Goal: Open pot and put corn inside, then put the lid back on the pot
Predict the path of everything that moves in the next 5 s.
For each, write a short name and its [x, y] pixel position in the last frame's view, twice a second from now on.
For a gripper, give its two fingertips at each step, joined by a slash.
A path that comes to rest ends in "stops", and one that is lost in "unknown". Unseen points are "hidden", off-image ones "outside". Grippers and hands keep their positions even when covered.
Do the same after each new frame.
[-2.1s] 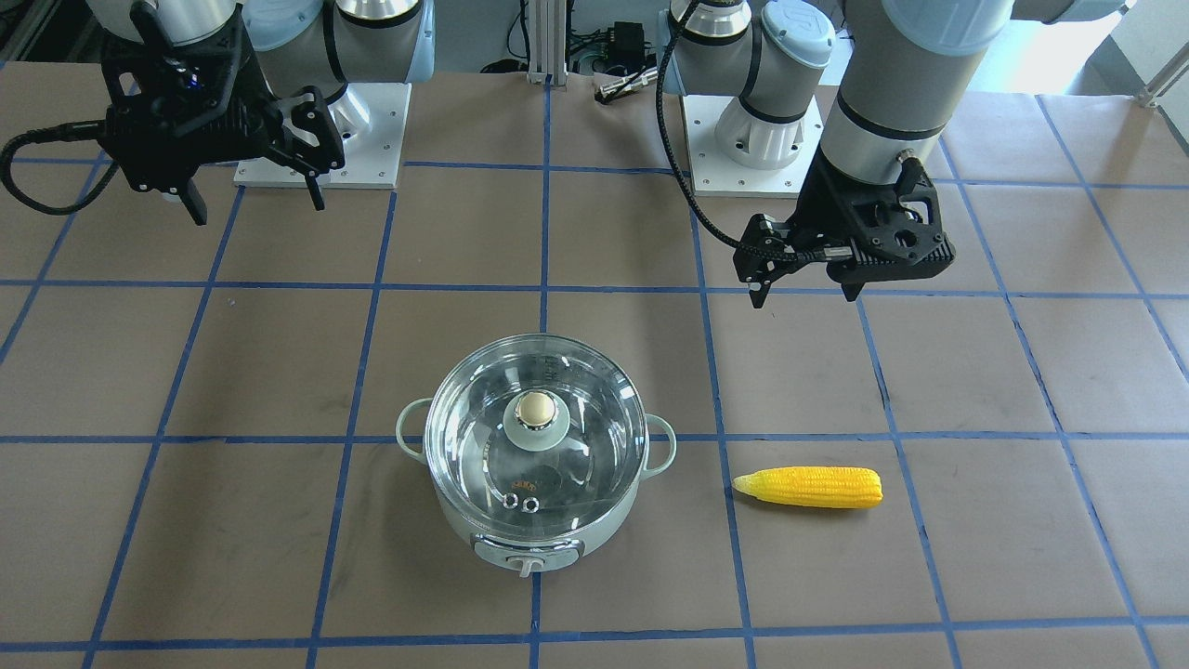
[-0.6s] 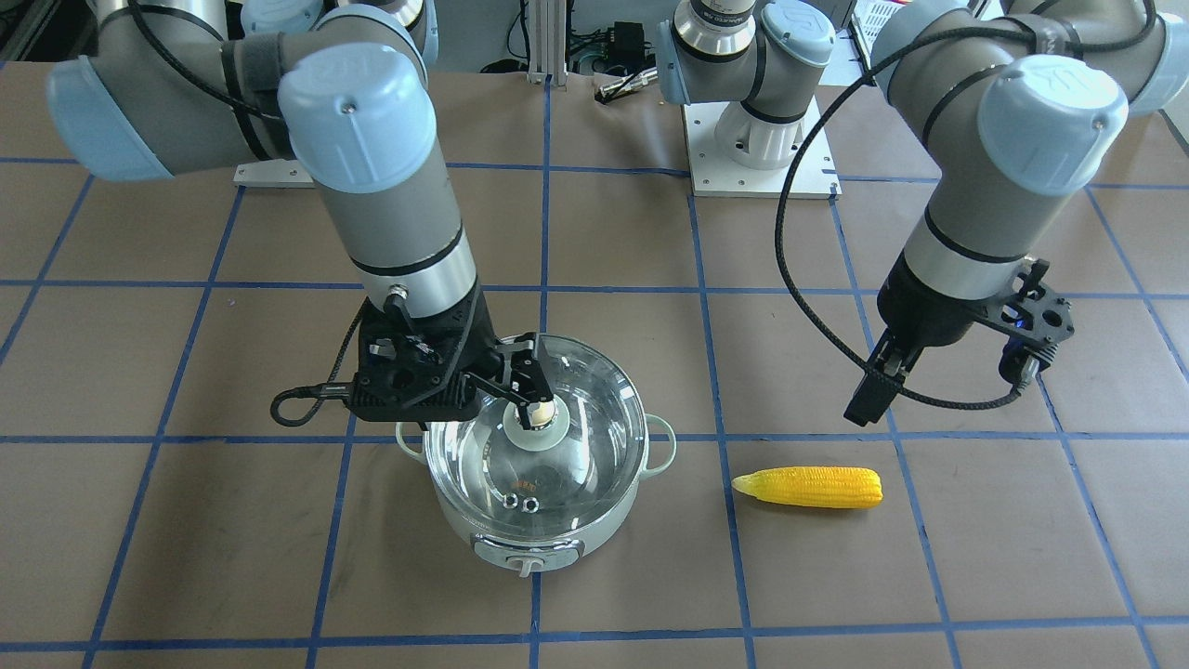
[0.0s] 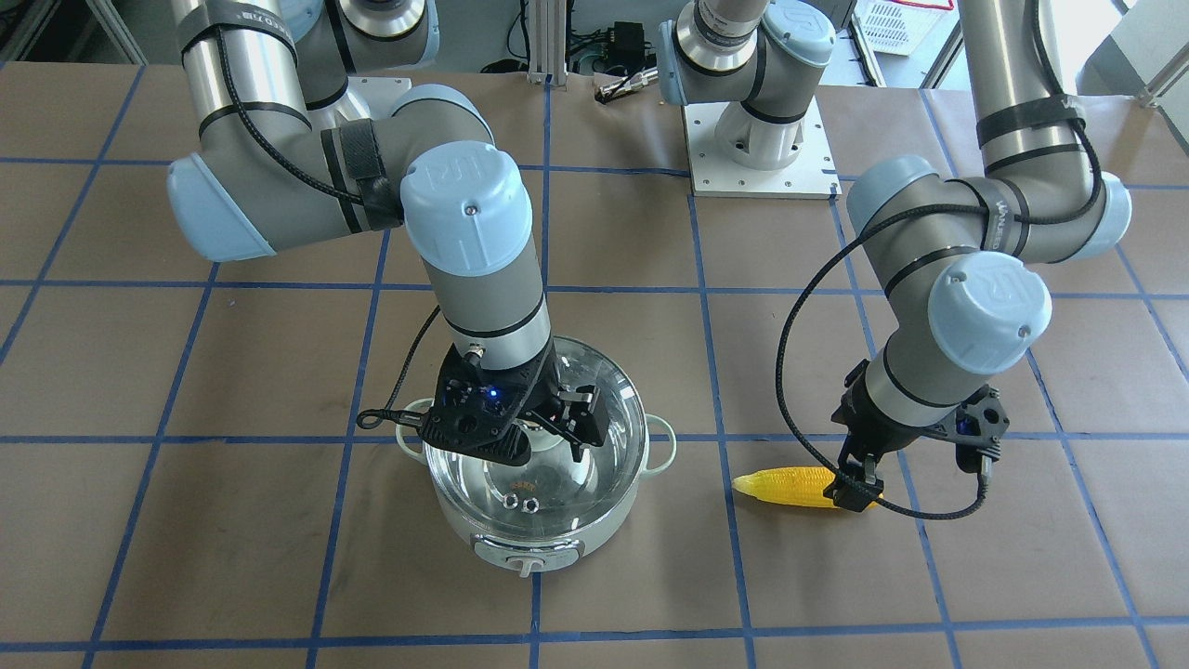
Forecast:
glass pot lid: [537, 431] [537, 431] [537, 431] [537, 429] [538, 425] [484, 400] [347, 350] [197, 316] [126, 299] [133, 299] [140, 299]
yellow corn cob: [810, 487] [810, 487] [810, 487] [810, 487] [811, 488] [824, 483] [825, 463] [697, 423] [618, 412] [586, 428] [554, 445]
robot's left gripper: [840, 424]/[834, 494] [826, 436]/[822, 504] [830, 440]/[828, 507] [825, 443]/[823, 509] [824, 459]/[823, 522] [835, 475]/[836, 508] [855, 450]/[861, 484] [739, 417]/[741, 441] [607, 396]/[604, 418] [552, 419]/[547, 440] [550, 424]/[544, 449]
robot's right gripper: [567, 465]/[486, 445] [568, 462]/[490, 437] [568, 445]/[491, 421] [561, 444]/[497, 426] [552, 444]/[510, 433] [534, 410]/[489, 398] [340, 338]/[284, 326] [142, 292]/[76, 282] [140, 284]/[74, 278] [147, 284]/[81, 280] [150, 283]/[85, 279]

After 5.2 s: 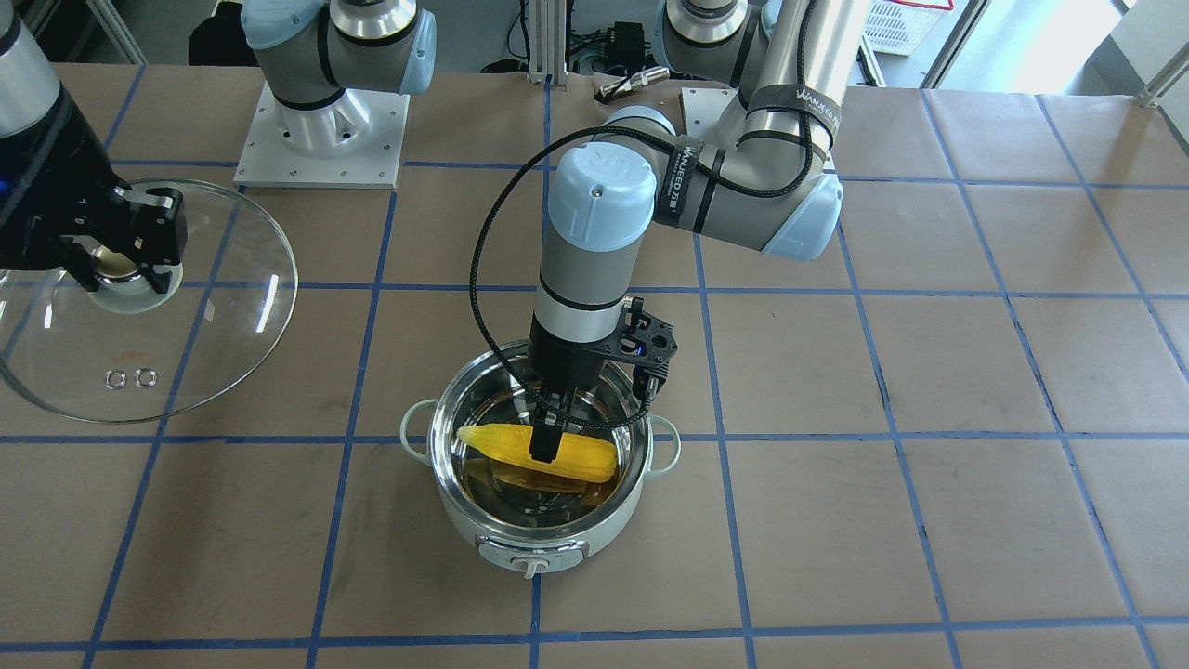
glass pot lid: [143, 299] [149, 304] [222, 329] [351, 370] [479, 411] [527, 426] [532, 428] stops
robot's left gripper: [554, 411]/[542, 459] [562, 397]/[538, 456] [631, 395]/[580, 441] [780, 382]/[717, 419] [847, 325]/[771, 354] [848, 282]/[762, 297] [836, 262]/[751, 270] [844, 266]/[756, 265] [840, 274]/[755, 268] stops
robot's right gripper: [150, 283]/[85, 279] [151, 285]/[86, 281] [191, 313]/[128, 311] [336, 384]/[281, 376] [493, 428]/[447, 416] [546, 439]/[503, 425] stops

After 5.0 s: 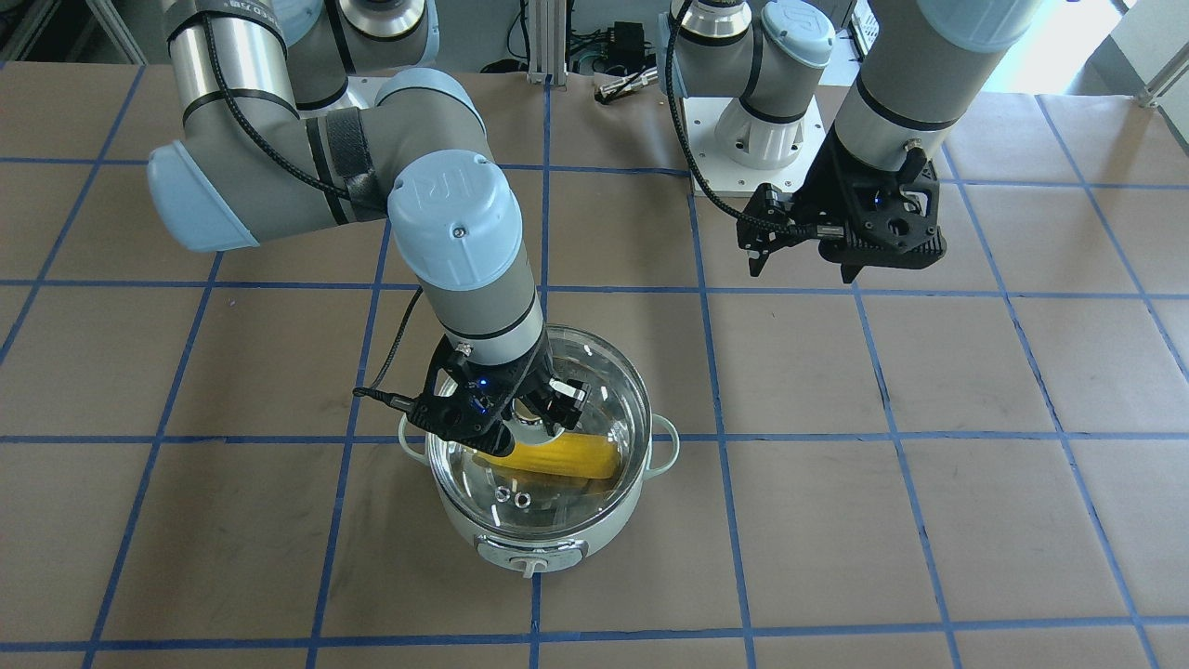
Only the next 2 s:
robot's right gripper: [544, 438]/[504, 422] [554, 441]/[498, 420] [557, 435]/[483, 412] [462, 354]/[364, 347] [379, 255]/[271, 256]

